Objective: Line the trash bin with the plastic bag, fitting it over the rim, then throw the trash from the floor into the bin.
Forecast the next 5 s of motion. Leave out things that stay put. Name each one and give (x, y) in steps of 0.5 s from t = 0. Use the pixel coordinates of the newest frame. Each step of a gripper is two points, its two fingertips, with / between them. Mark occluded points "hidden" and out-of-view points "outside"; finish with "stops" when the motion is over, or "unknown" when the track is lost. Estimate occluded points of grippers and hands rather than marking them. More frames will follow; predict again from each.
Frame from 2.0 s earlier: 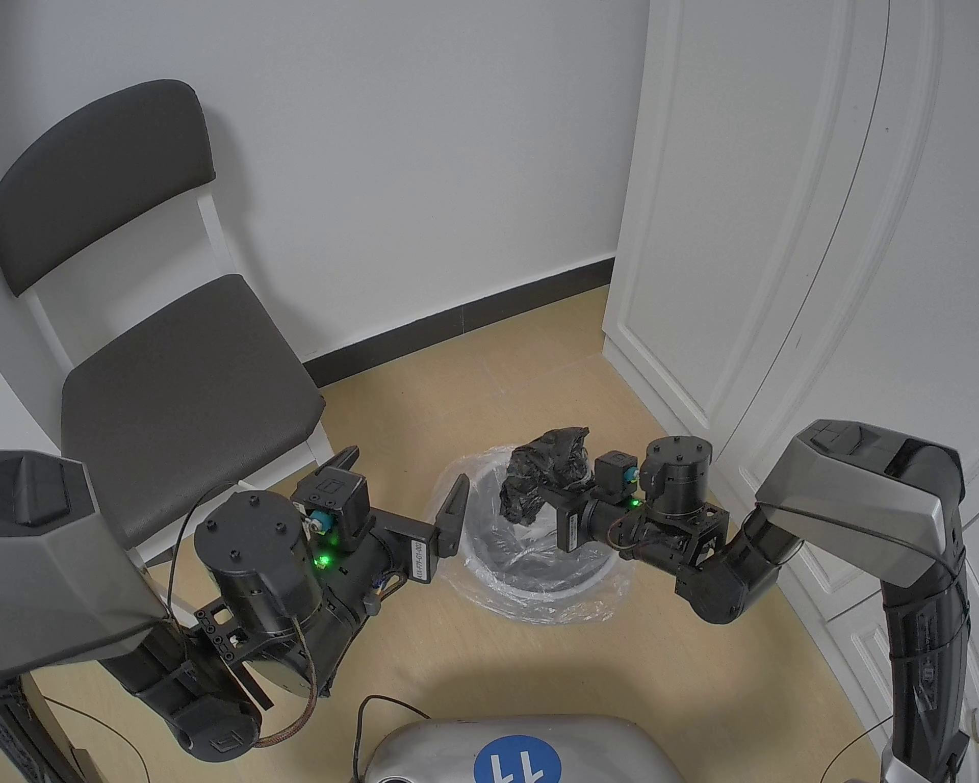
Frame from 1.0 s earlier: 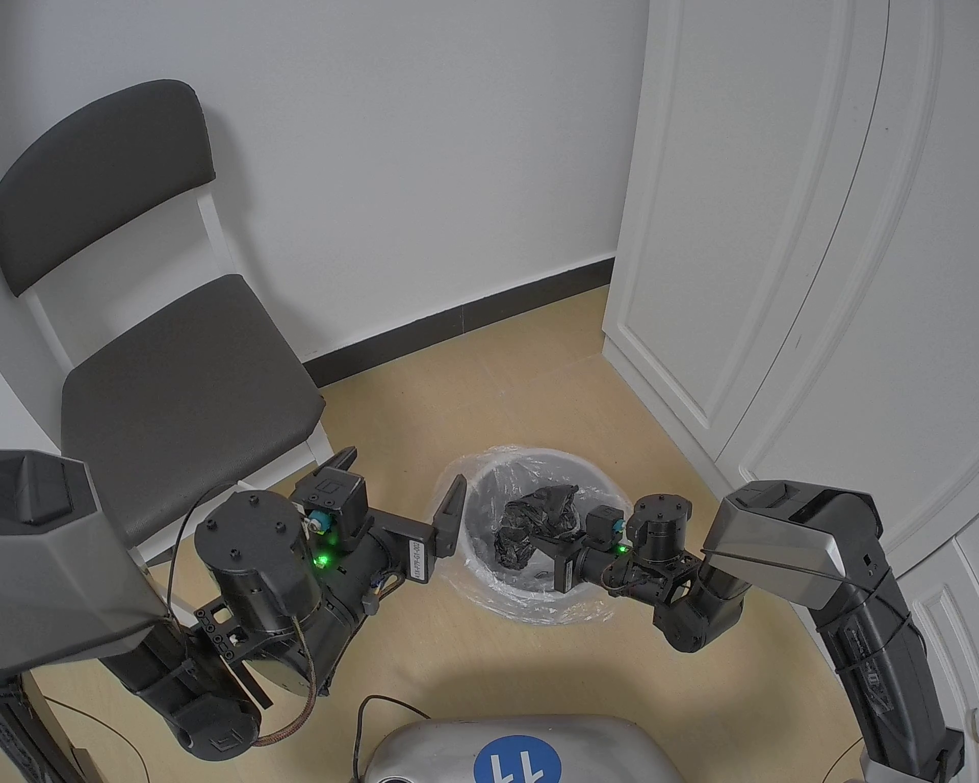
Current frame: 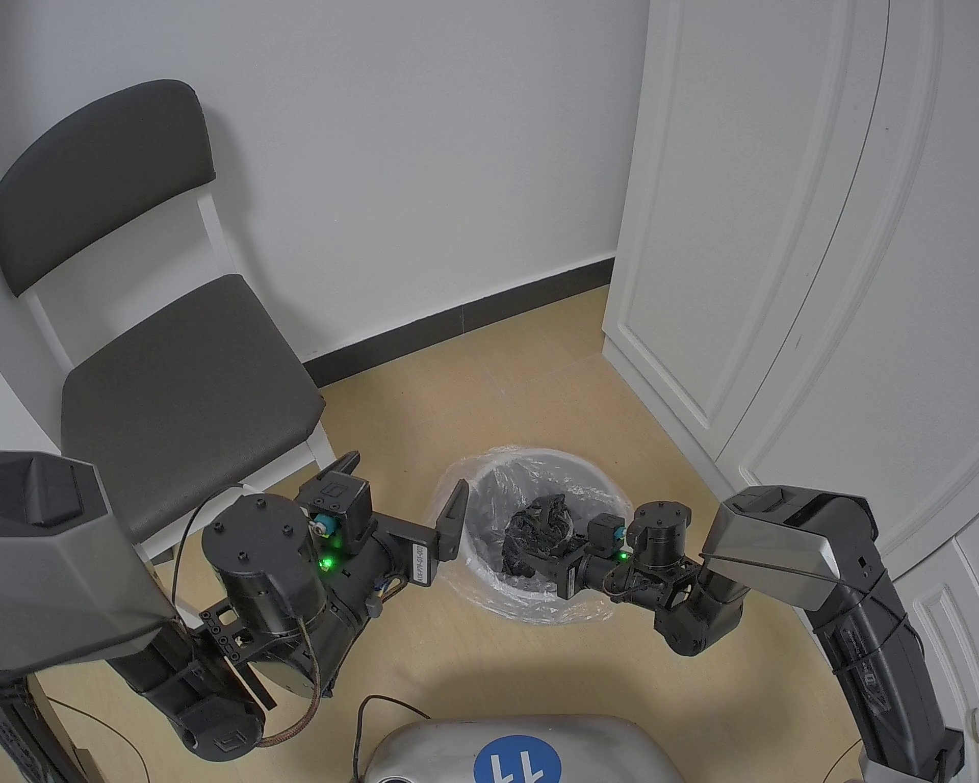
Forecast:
crumpled black plastic trash: (537, 535) (516, 562) (515, 565) (519, 564) (525, 563) (511, 579) stops
robot's left gripper: (357, 459)/(460, 486) (356, 458)/(459, 486) (359, 464)/(461, 492) (360, 470)/(461, 498) (359, 472)/(460, 500) (360, 472)/(460, 500) (361, 474)/(461, 503) (378, 476)/(468, 503) (373, 470)/(442, 496) (369, 481)/(430, 507) (368, 484)/(423, 511)
robot's right gripper: (525, 552)/(550, 537) (514, 548)/(561, 518) (533, 514)/(583, 481) (614, 485)/(661, 464) (628, 499)/(672, 484) (623, 502)/(668, 492) (616, 514)/(661, 505) stops

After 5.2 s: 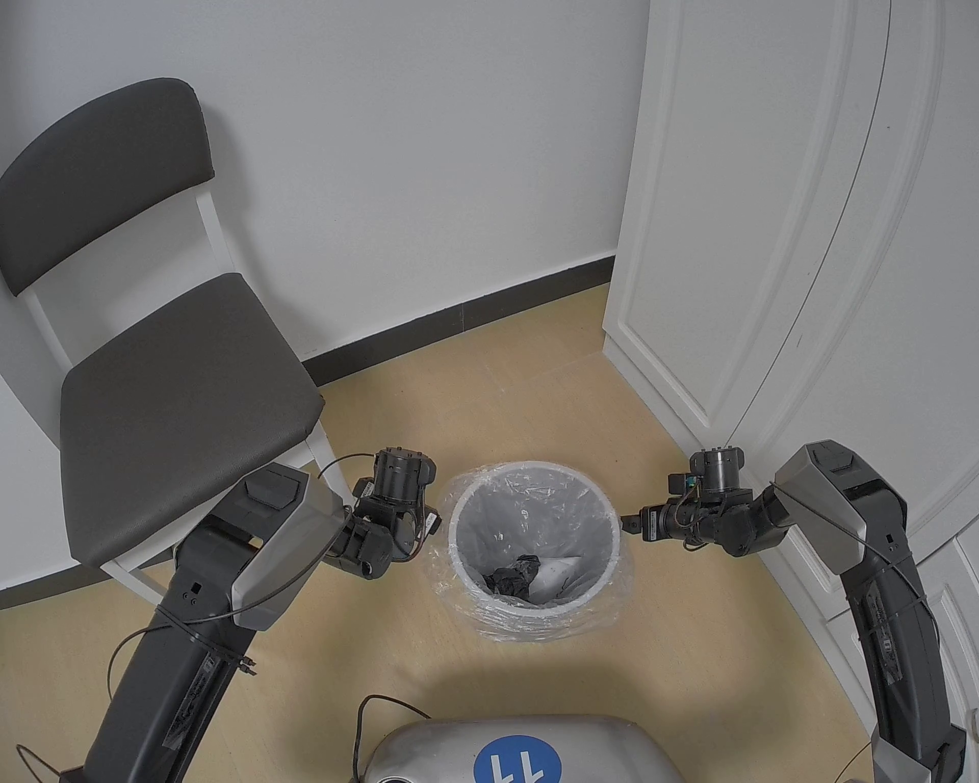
robot's left gripper: (372, 482)/(426, 509) (360, 454)/(415, 482) (393, 383)/(456, 413) (372, 284)/(462, 304) (157, 248)/(262, 243) outside/(56, 248) outside outside outside outside/(41, 636) (30, 649)/(94, 676)
robot's right gripper: (614, 520)/(658, 512) (615, 521)/(659, 512) (628, 505)/(672, 498) (659, 434)/(707, 424) (685, 422)/(747, 406) (819, 436)/(879, 406) (977, 520)/outside outside outside outside outside

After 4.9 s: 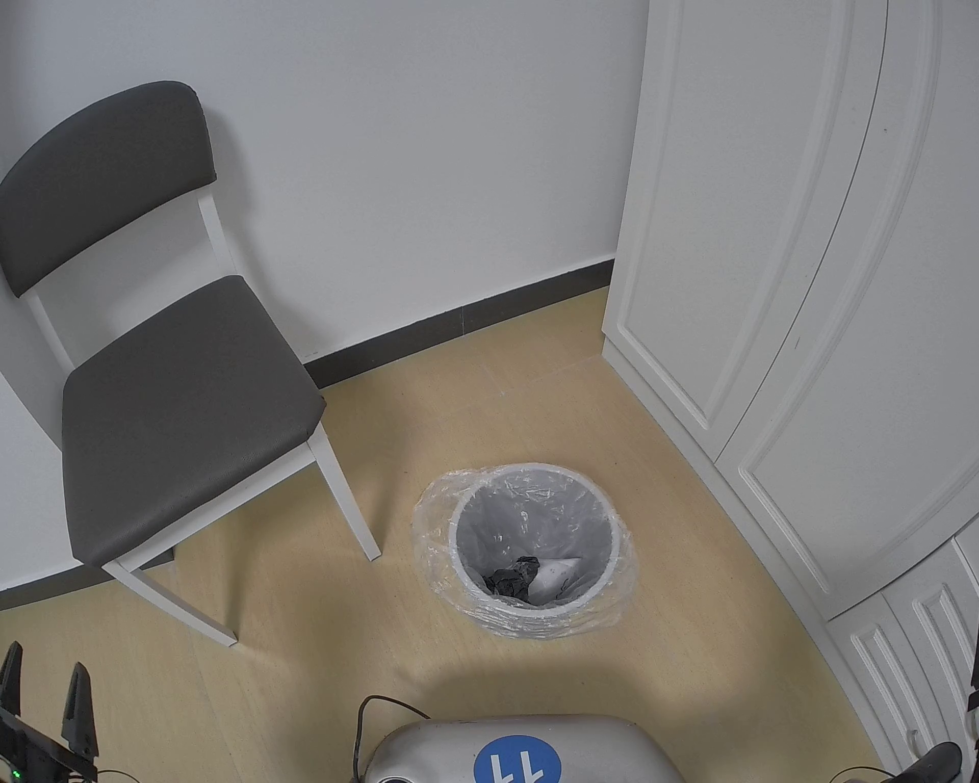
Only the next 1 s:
robot's left gripper: (19, 646)/(79, 665) (41, 656)/(109, 689) (41, 656)/(110, 689)
robot's right gripper: outside (939, 638)/outside (916, 663)/(964, 624)

